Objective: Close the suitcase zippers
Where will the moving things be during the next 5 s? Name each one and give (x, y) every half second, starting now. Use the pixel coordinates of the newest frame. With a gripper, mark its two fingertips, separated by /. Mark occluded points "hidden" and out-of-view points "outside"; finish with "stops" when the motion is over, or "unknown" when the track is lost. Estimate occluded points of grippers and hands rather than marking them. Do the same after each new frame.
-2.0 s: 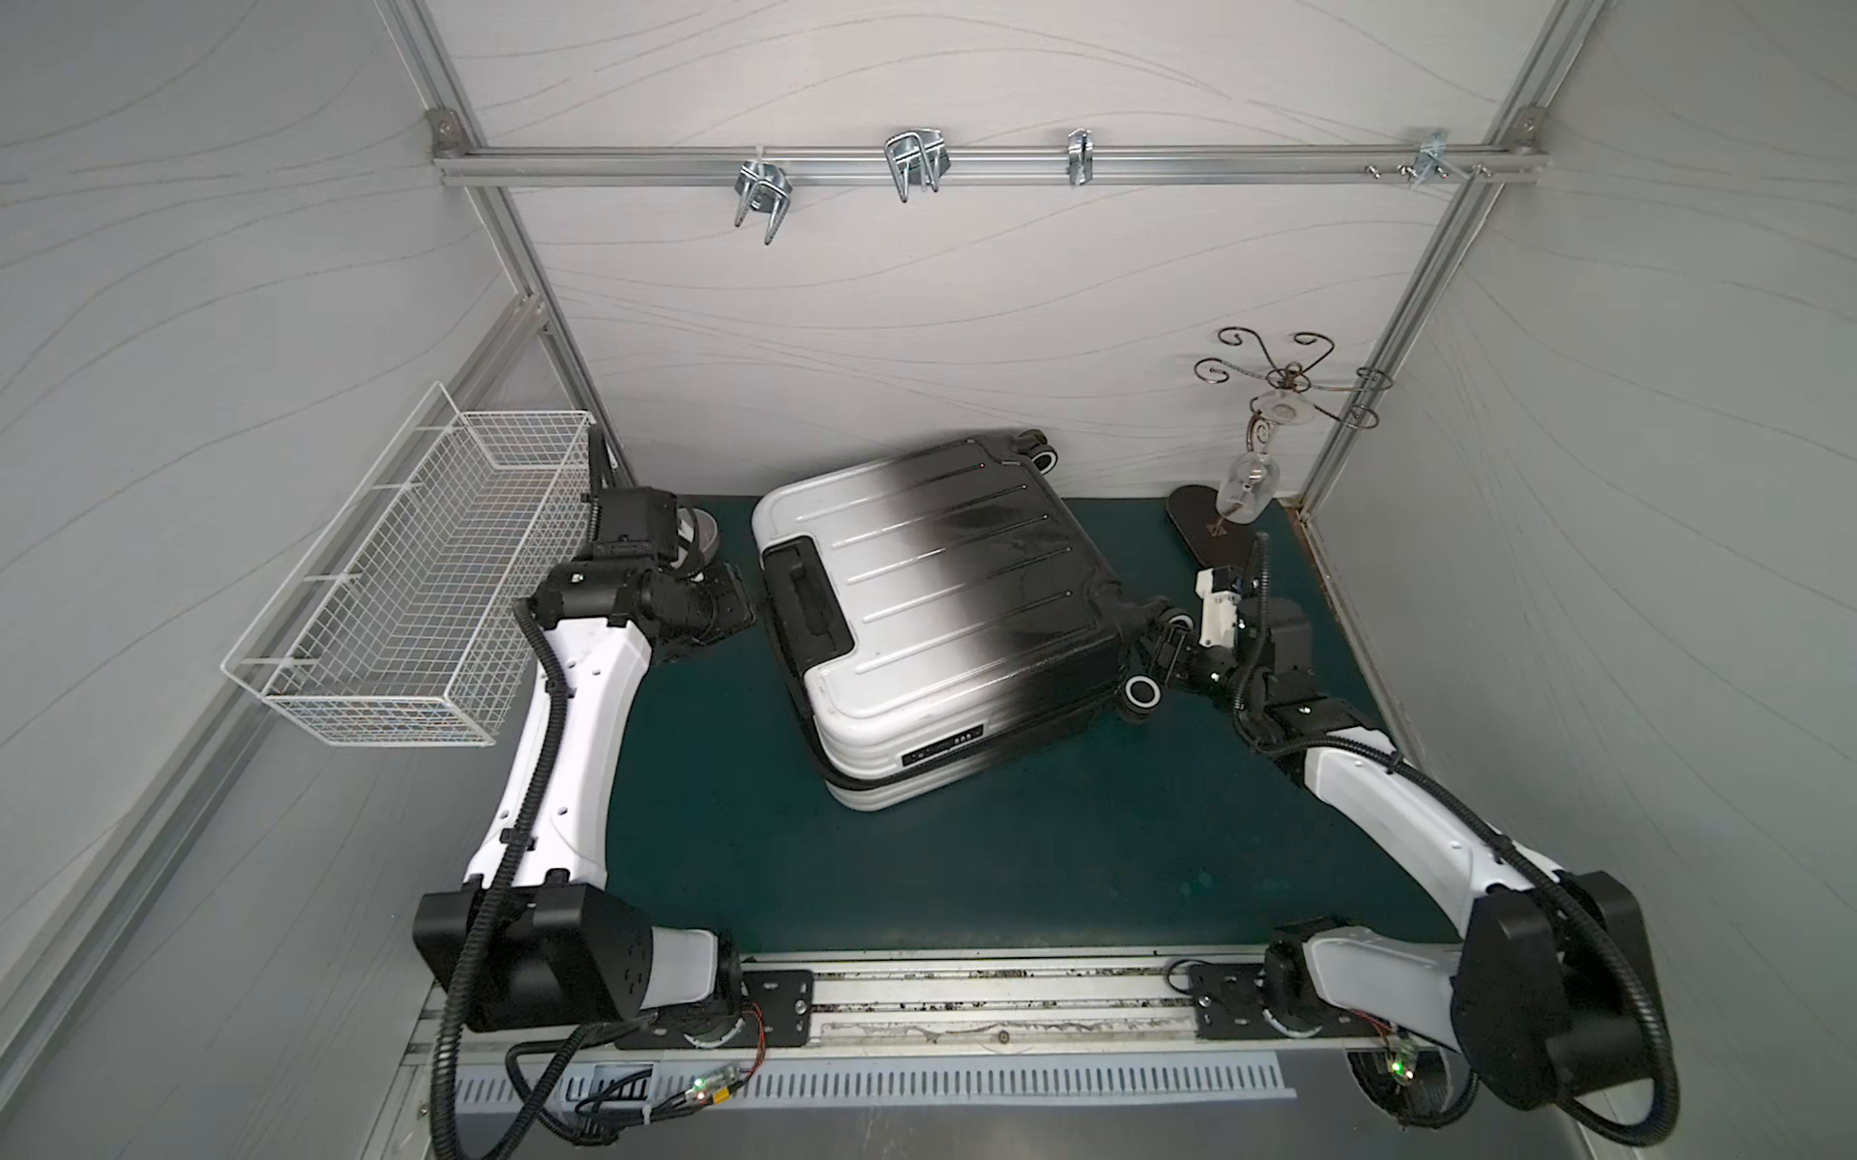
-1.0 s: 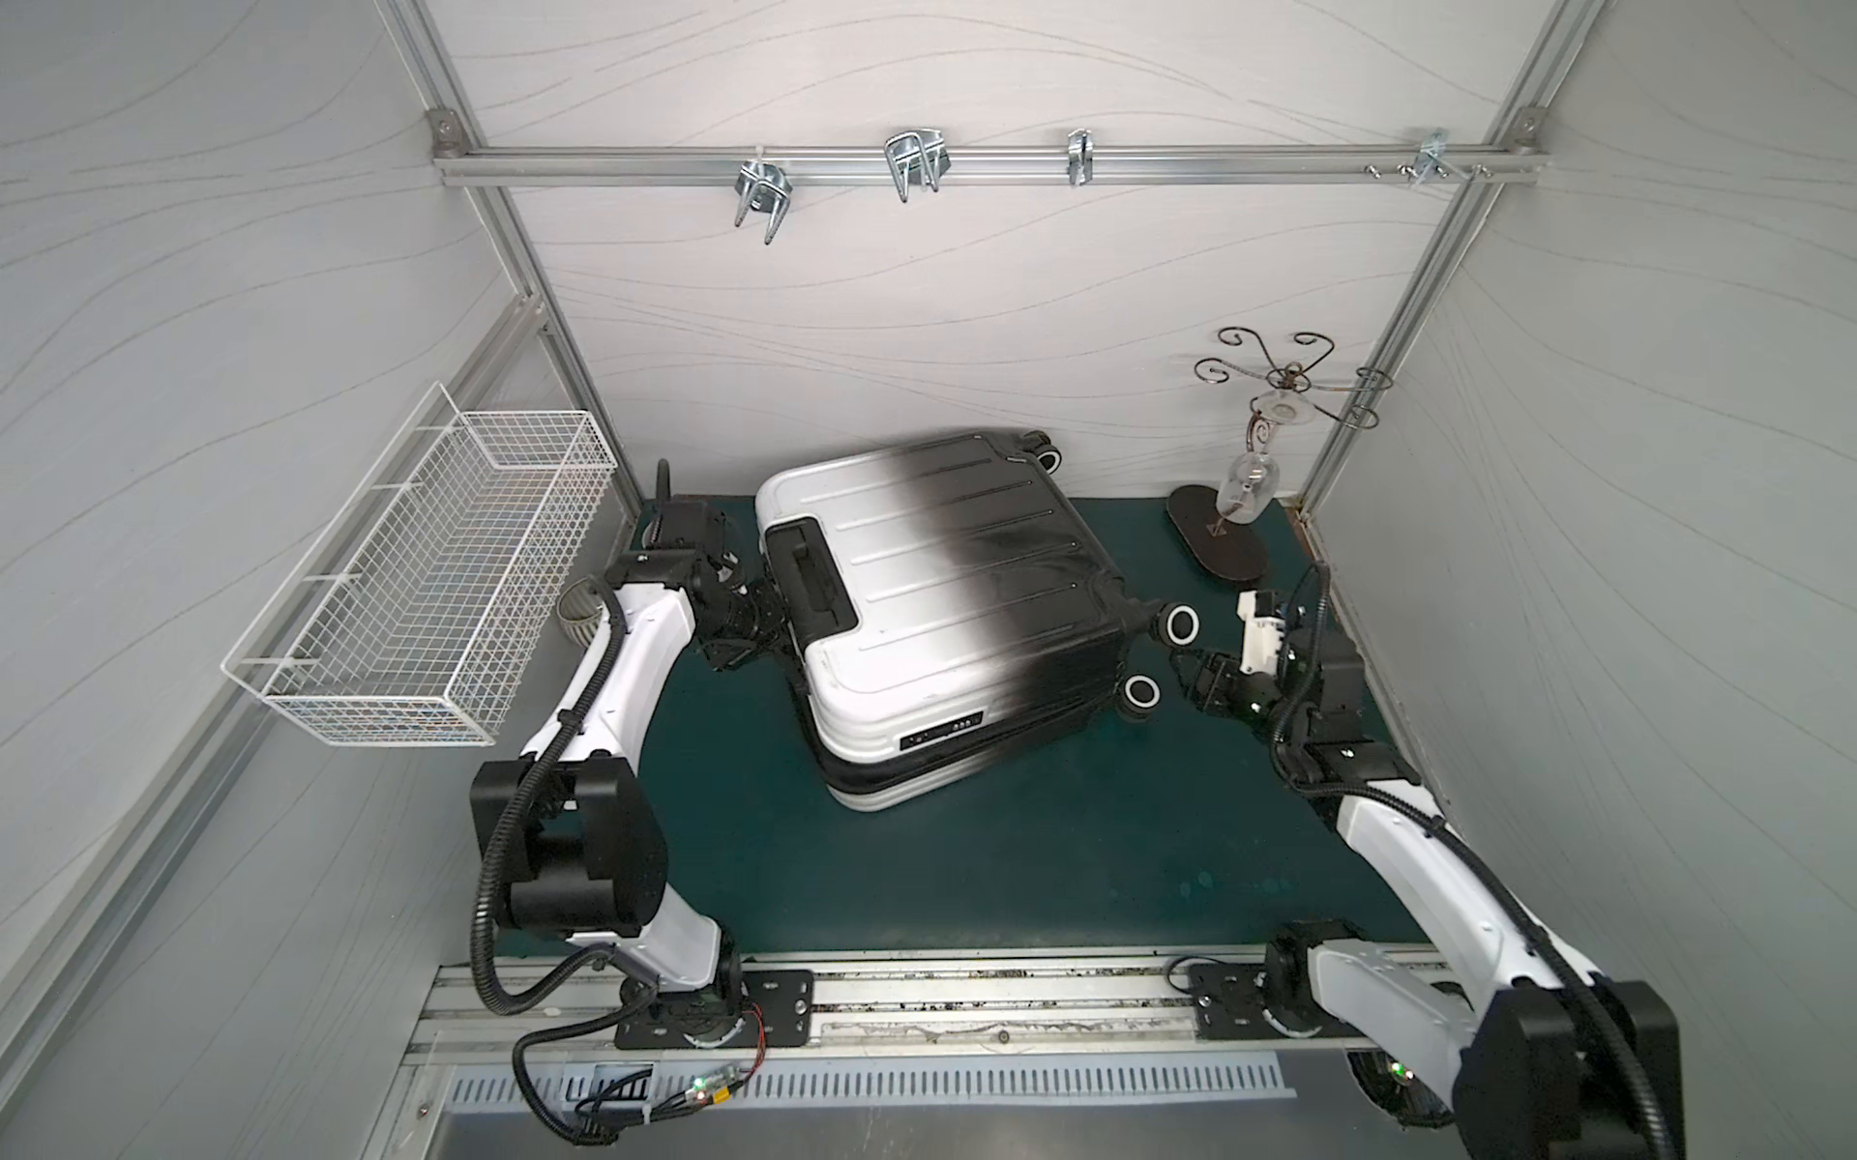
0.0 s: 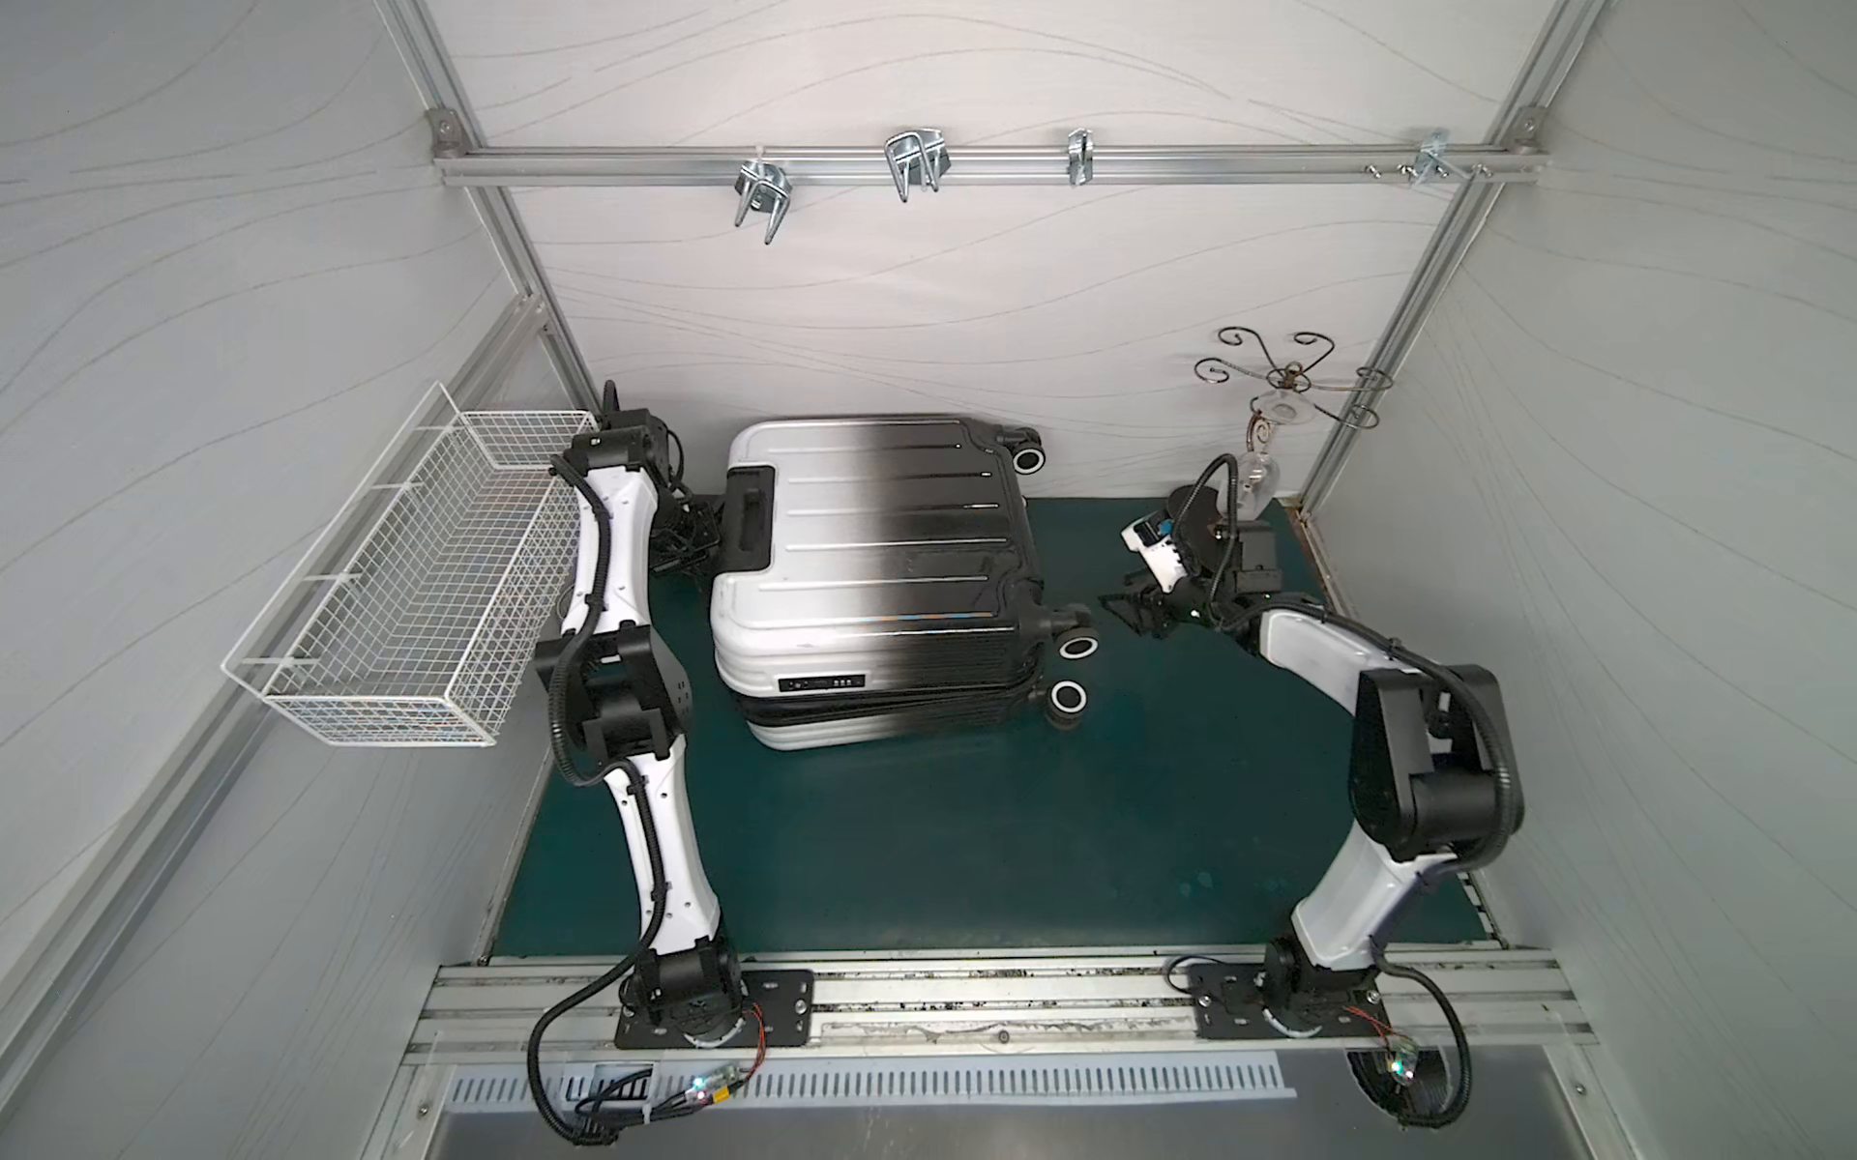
right gripper: (1100, 603)/(1111, 592) (1056, 618)/(1056, 600) (1039, 609)/(1039, 592) (1045, 612)/(1045, 595) (1049, 612)/(1049, 595) (1068, 602)/(1071, 587) (1087, 597)/(1092, 585) (1079, 610)/(1081, 594) stops

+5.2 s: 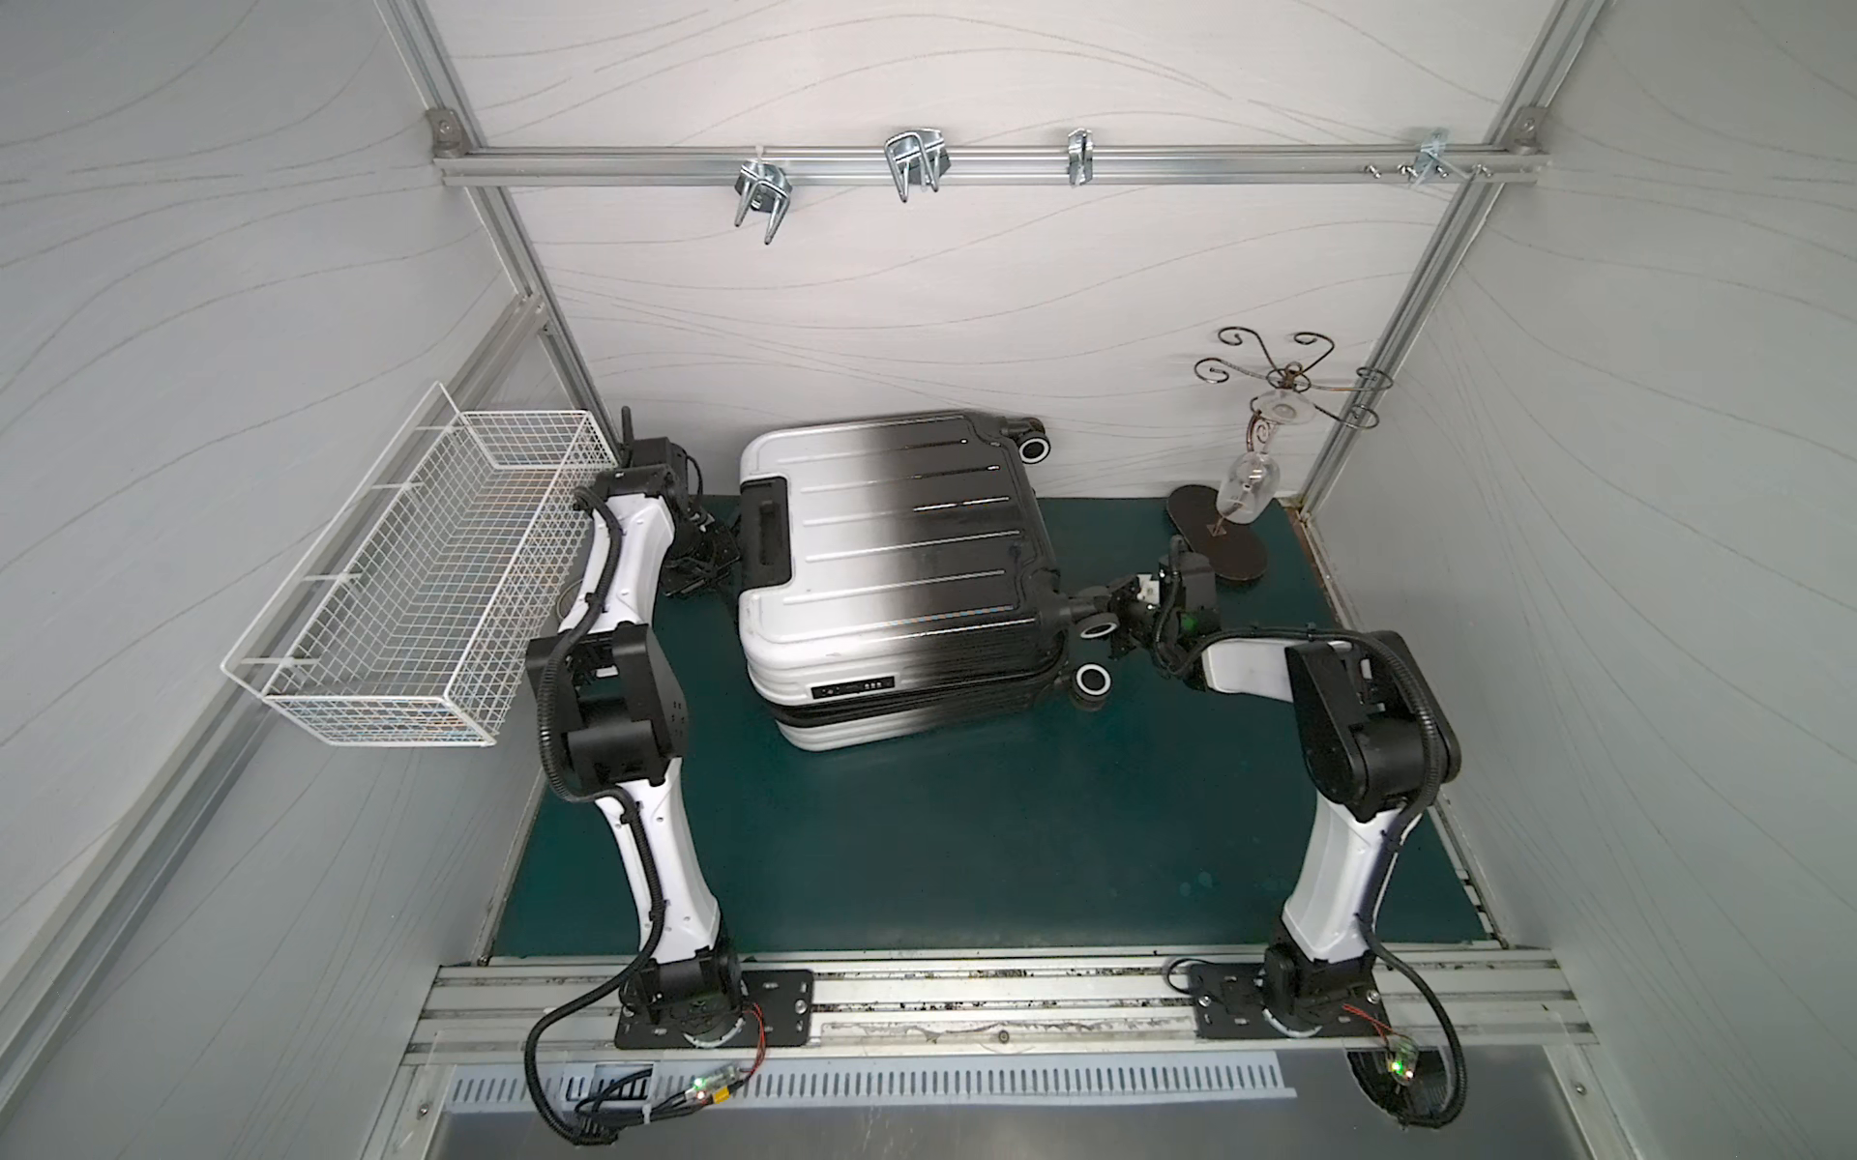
silver and black suitcase: (908, 574) (928, 621) (934, 618) (911, 638) (903, 633) (909, 625) (911, 623) (1009, 598) (1067, 567) stops
left gripper: (754, 565)/(752, 548) (775, 609)/(772, 592) (792, 557)/(795, 539) (756, 587)/(756, 569) (778, 550)/(780, 533) (781, 635)/(782, 616) (892, 804)/(899, 784) (947, 772)/(956, 754) (959, 733)/(963, 715) (944, 742)/(941, 719) (1051, 793)/(1050, 769)
right gripper: (1079, 626)/(1079, 609) (1120, 687)/(1120, 664) (1103, 716)/(1108, 690) (1103, 721)/(1106, 695) (1096, 701)/(1099, 677) (1092, 676)/(1097, 655) (1093, 668)/(1099, 647) (1124, 718)/(1129, 698) (1085, 722)/(1091, 702) (1095, 696)/(1100, 675) (1213, 582)/(1223, 561)

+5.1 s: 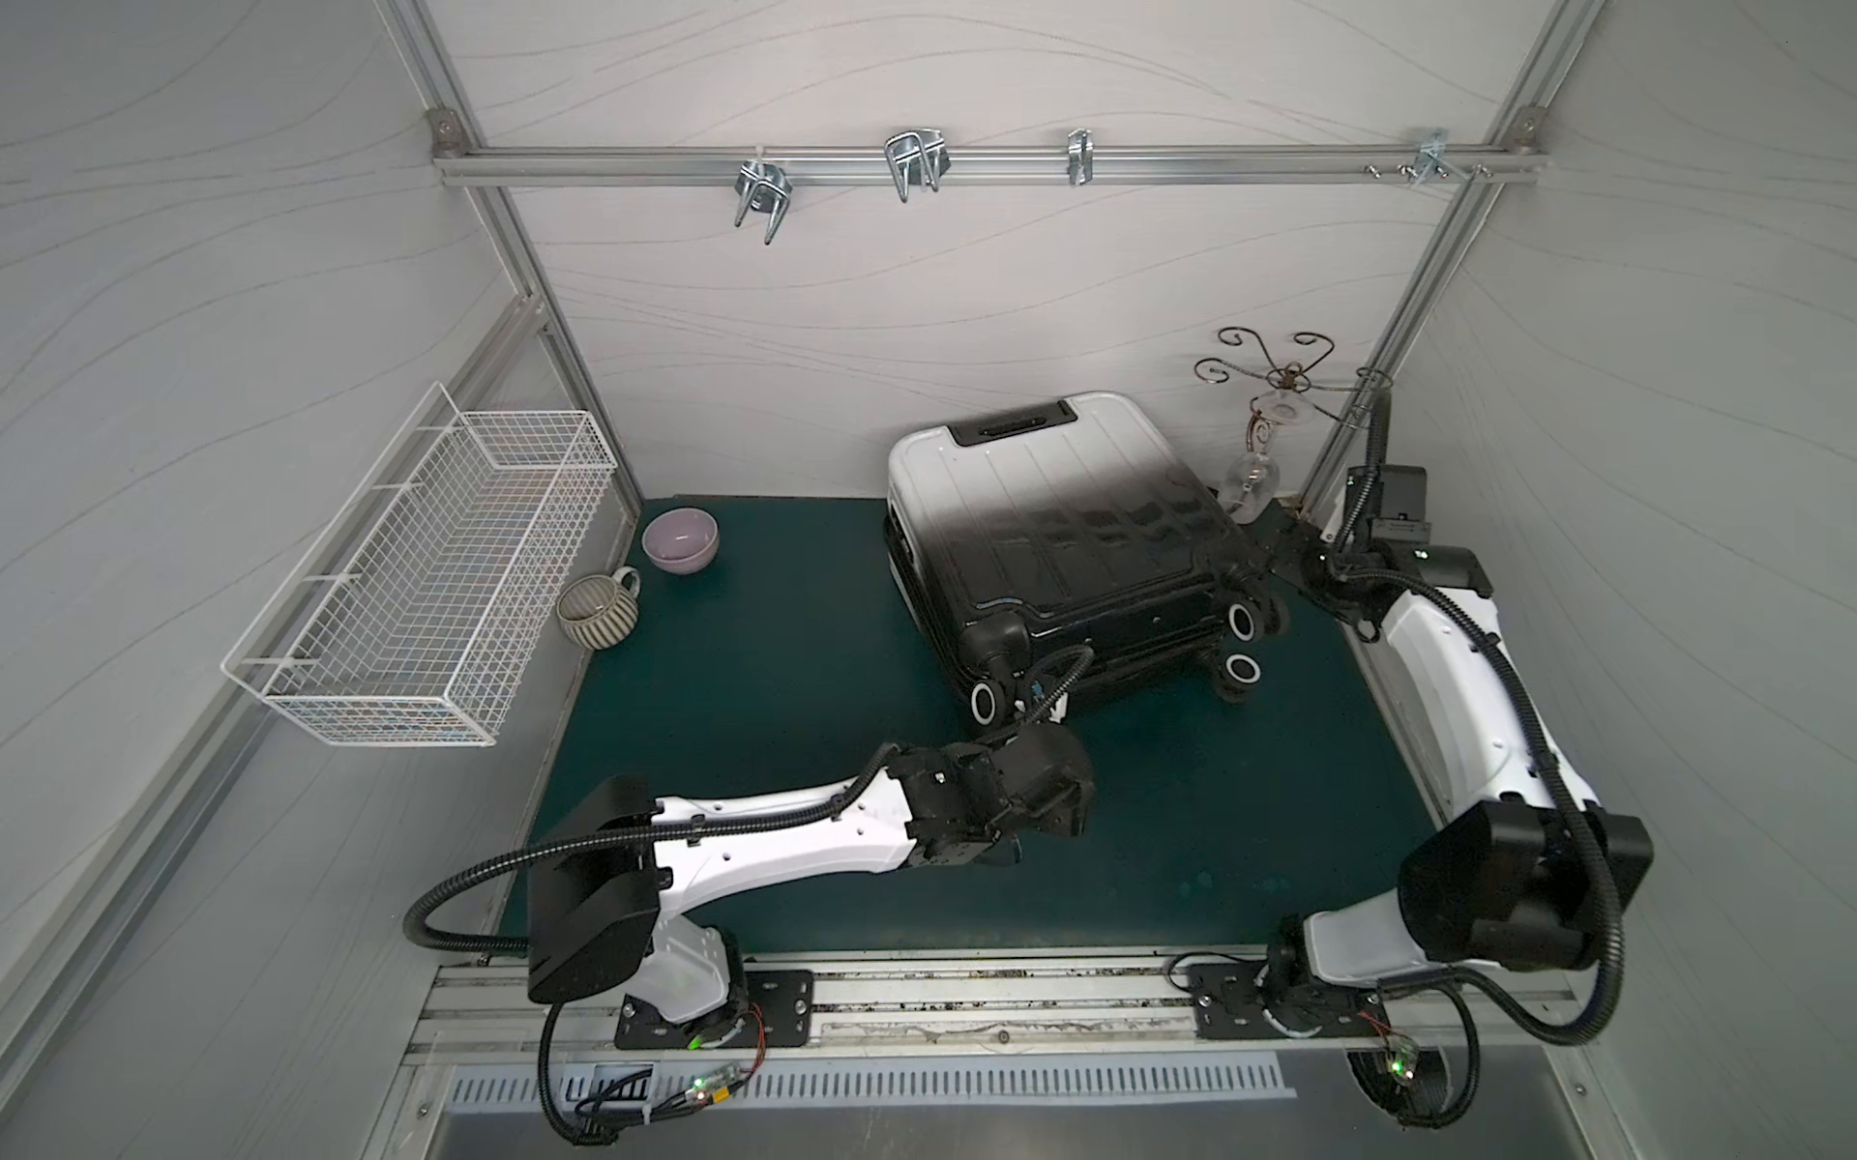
silver and black suitcase: (1071, 563) (1045, 565) (1007, 568) stops
left gripper: (1079, 806)/(1079, 783) (992, 766)/(989, 742) (946, 795)/(940, 771) (949, 766)/(939, 746) (951, 737)/(937, 721) (948, 732)/(934, 718) (944, 733)/(930, 720) (940, 734)/(926, 722) (935, 721)/(920, 709) (921, 722)/(908, 710) (911, 722)/(900, 710)
right gripper: (1245, 551)/(1256, 531) (1213, 606)/(1219, 583) (1152, 635)/(1155, 612) (1144, 656)/(1147, 633) (1136, 677)/(1139, 654) (1135, 678)/(1138, 655) (1136, 674)/(1139, 651) (1137, 670)/(1140, 647) (1137, 670)/(1140, 647) (1148, 670)/(1151, 647) (1152, 661)/(1155, 637)

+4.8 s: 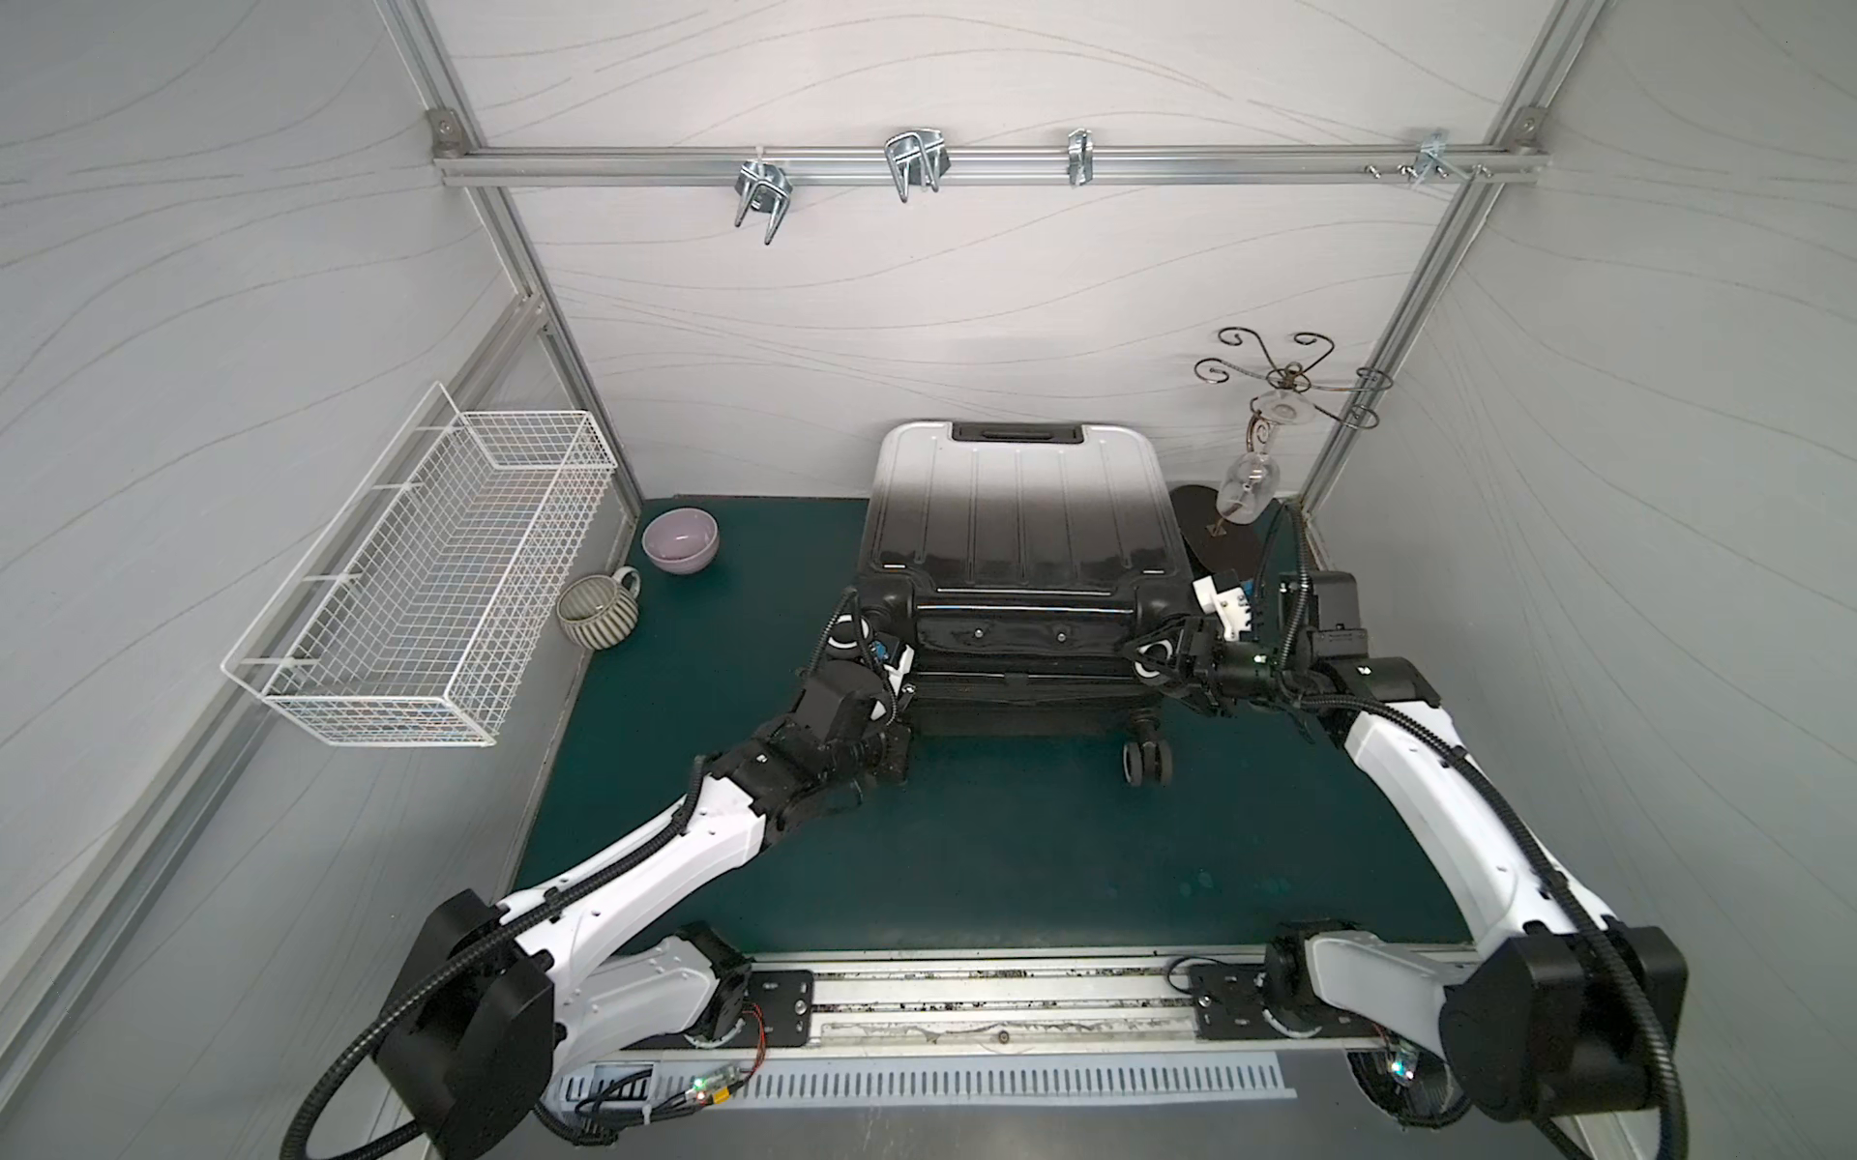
silver and black suitcase: (1021, 583) (1016, 563) (1071, 548) (1069, 548) (1068, 548) (1068, 548) (1074, 551) (1064, 558) (1033, 560) stops
left gripper: (911, 728)/(900, 716) (911, 713)/(900, 702) (882, 713)/(879, 690) (932, 699)/(925, 682) (948, 686)/(940, 673) (946, 681)/(937, 670) (928, 670)/(923, 658) (909, 672)/(903, 661) (889, 694)/(883, 683) (903, 709)/(897, 698) (905, 716)/(899, 705)
right gripper: (1158, 670)/(1161, 647) (1143, 647)/(1146, 623) (1193, 650)/(1198, 626) (1186, 652)/(1192, 628) (1184, 652)/(1190, 629) (1184, 652)/(1190, 629) (1193, 658)/(1198, 635) (1197, 649)/(1203, 625) (1201, 639)/(1207, 615) (1042, 655)/(1046, 625) (900, 668)/(913, 645)

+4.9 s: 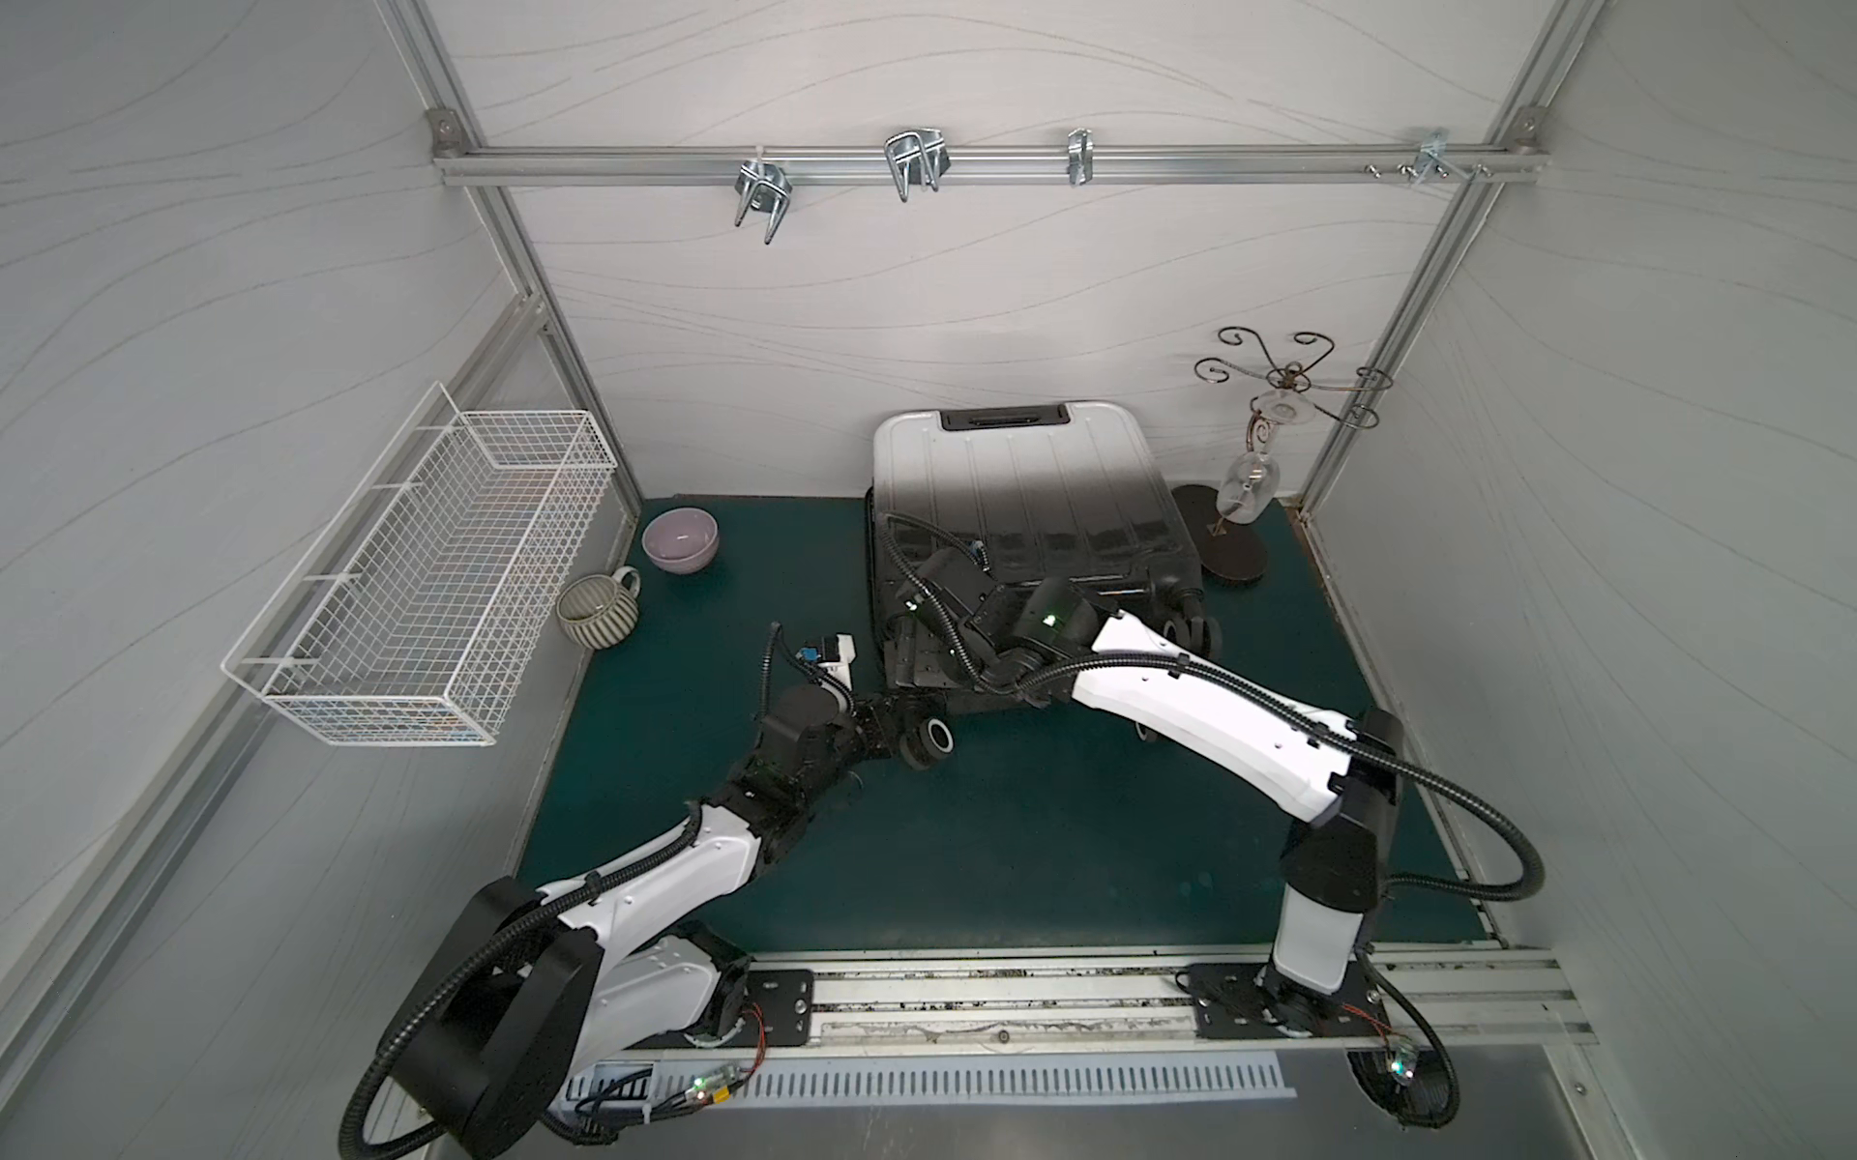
silver and black suitcase: (1030, 560) (1030, 560) (1034, 568) (1061, 586) (1071, 604) (1049, 615) (1007, 604) (955, 588) (928, 594) stops
left gripper: (905, 716)/(900, 705) (903, 716)/(898, 705) (902, 708)/(898, 697) (913, 678)/(910, 669) (885, 654)/(882, 645) (847, 664)/(844, 655) (841, 707)/(836, 698) (927, 768)/(917, 759) (984, 771)/(976, 755) (892, 716)/(888, 694) (865, 700)/(861, 682)
right gripper: (902, 667)/(914, 644) (893, 671)/(907, 649) (918, 693)/(928, 670) (1015, 724)/(1017, 698) (1097, 741)/(1097, 715) (1143, 741)/(1143, 716) (1164, 694)/(1166, 671) (1166, 619)/(1173, 599) (1165, 633)/(1173, 617) (1139, 713)/(1148, 696) (1092, 771)/(1102, 754)

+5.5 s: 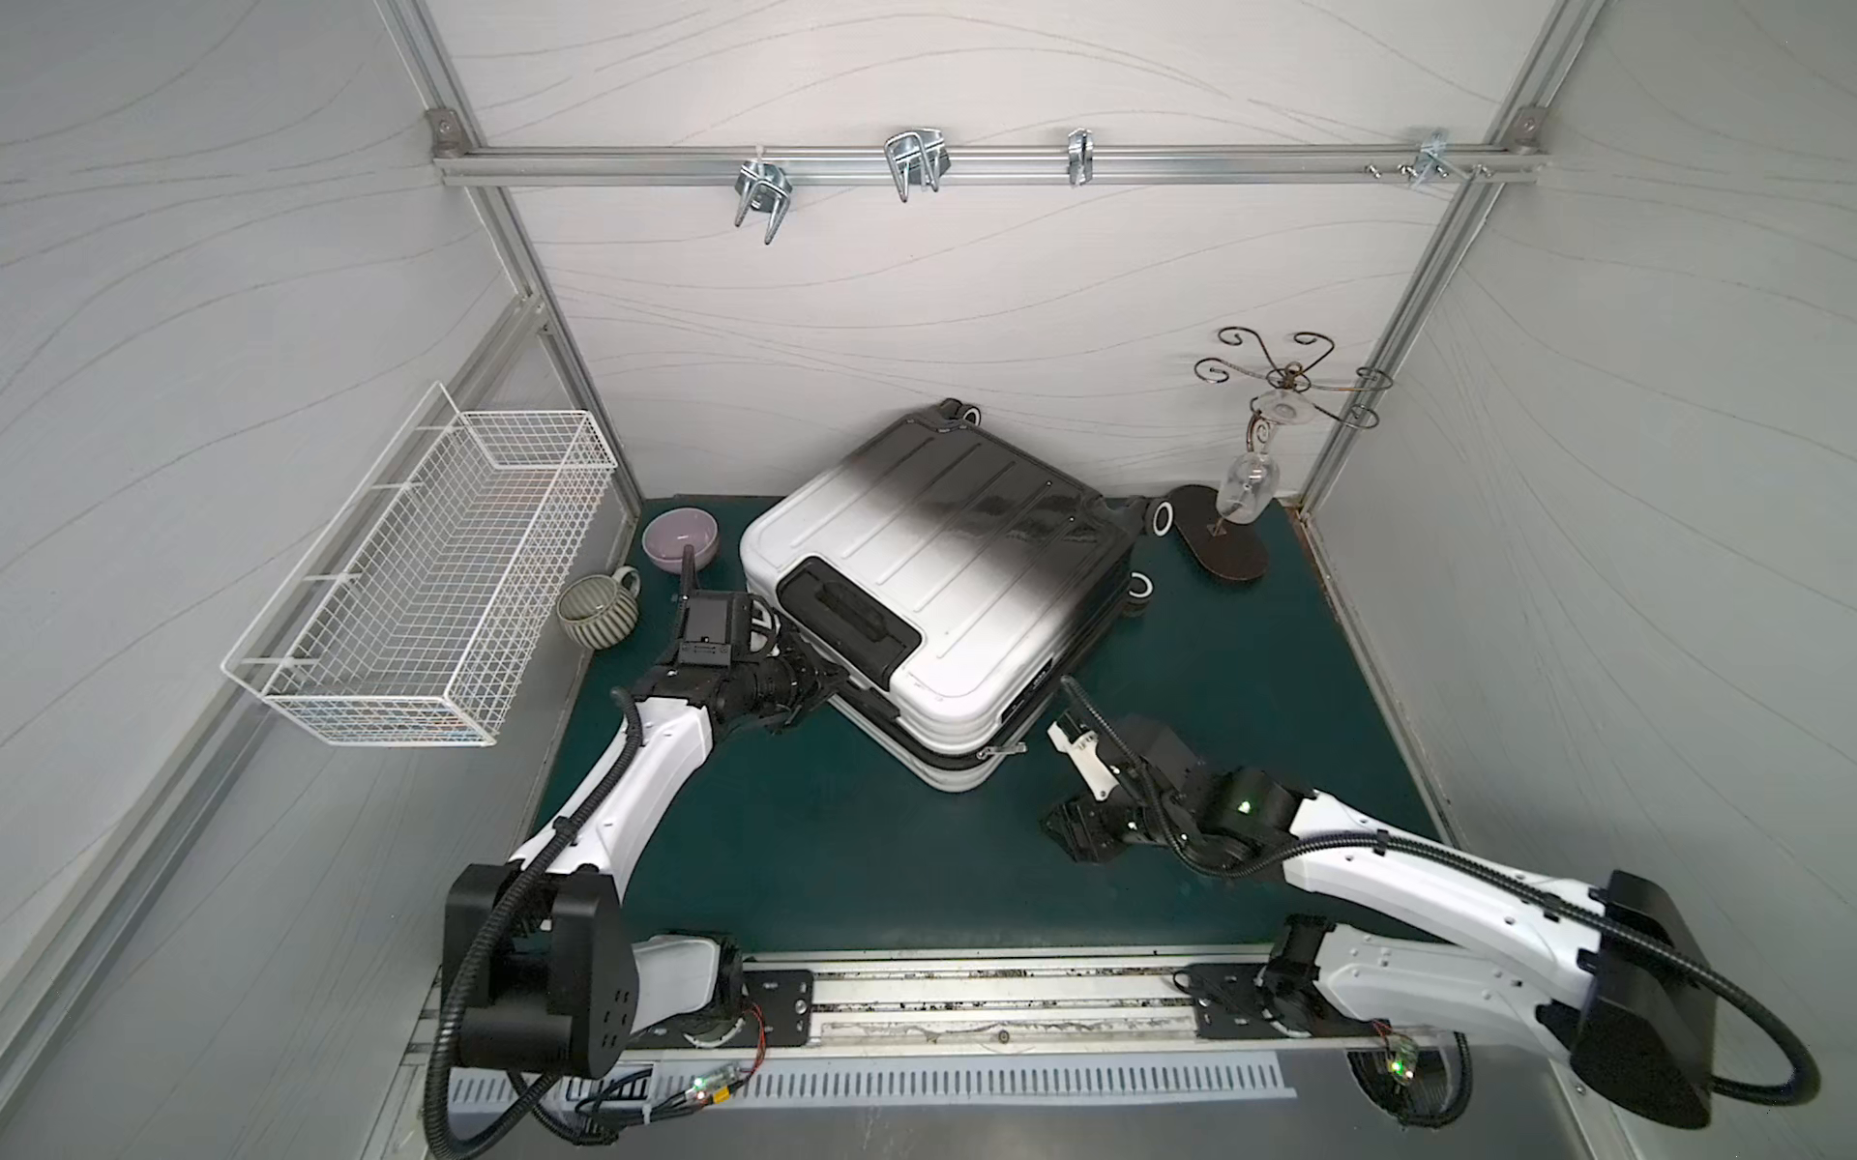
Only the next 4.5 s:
silver and black suitcase: (943, 589) (941, 590) (938, 591) (937, 592) (935, 592) (930, 590) (939, 590) (972, 592) (995, 592) (995, 592)
left gripper: (839, 684)/(833, 670) (837, 682)/(832, 667) (836, 680)/(830, 665) (836, 675)/(830, 661) (837, 681)/(830, 669) (882, 697)/(873, 686) (931, 707)/(922, 695) (930, 697)/(921, 685) (910, 683)/(898, 671) (908, 684)/(897, 673)
right gripper: (1045, 829)/(1056, 812) (1019, 808)/(1031, 793) (994, 786)/(1005, 773) (980, 774)/(992, 762) (985, 771)/(996, 760) (1024, 744)/(1034, 732) (1062, 722)/(1071, 710) (1056, 741)/(1066, 730) (1024, 768)/(1035, 756) (1007, 777)/(1018, 766)

